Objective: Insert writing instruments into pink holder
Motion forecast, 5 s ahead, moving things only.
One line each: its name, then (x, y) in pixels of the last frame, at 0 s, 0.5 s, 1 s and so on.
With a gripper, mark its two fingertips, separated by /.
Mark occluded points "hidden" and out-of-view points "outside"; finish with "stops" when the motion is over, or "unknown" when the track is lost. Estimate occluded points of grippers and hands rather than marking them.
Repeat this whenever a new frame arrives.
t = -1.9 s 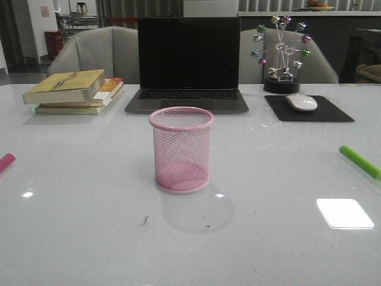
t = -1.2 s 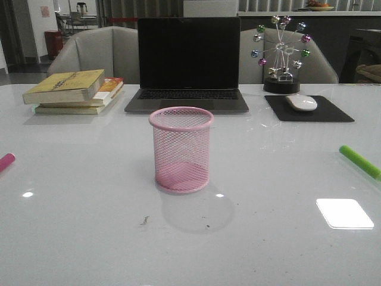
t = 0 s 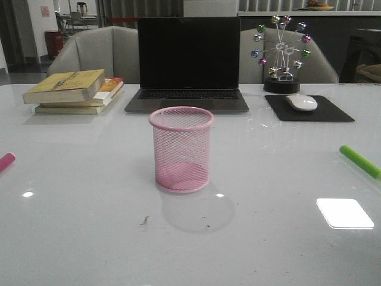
green marker pen: (365, 165) (365, 165) (365, 165) (365, 165) (366, 165) (367, 166) (329, 90) (215, 61) (187, 108) (179, 135) (180, 138)
robot's right gripper: outside outside outside (356, 158)/outside (345, 165)/(376, 163) (349, 165)/(366, 164) (313, 74)/(330, 75) (188, 25)/(207, 27) (169, 79)/(186, 79) (163, 70)/(192, 69) outside

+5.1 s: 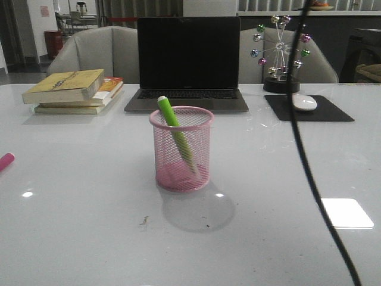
pink marker pen: (4, 163) (4, 163) (4, 163) (4, 163) (4, 163) (4, 163) (4, 163) (48, 127) (120, 69) (163, 76) (186, 128)
robot's left gripper: outside outside outside outside outside/(12, 169) outside/(17, 172) outside/(0, 175) (3, 120)/(17, 120) (113, 29)/(126, 28) (198, 58)/(211, 58) (206, 86)/(222, 89)
robot's right gripper: outside (352, 85)/outside (365, 102)/outside stops

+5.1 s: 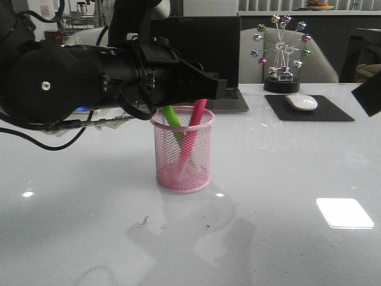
robot's left gripper: (204, 86)/(224, 89) (184, 45)/(211, 47) outside outside outside outside outside outside outside outside outside
robot's right gripper: (365, 102)/outside (365, 102)/outside (365, 102)/outside (365, 102)/outside (376, 101)/outside outside outside stops

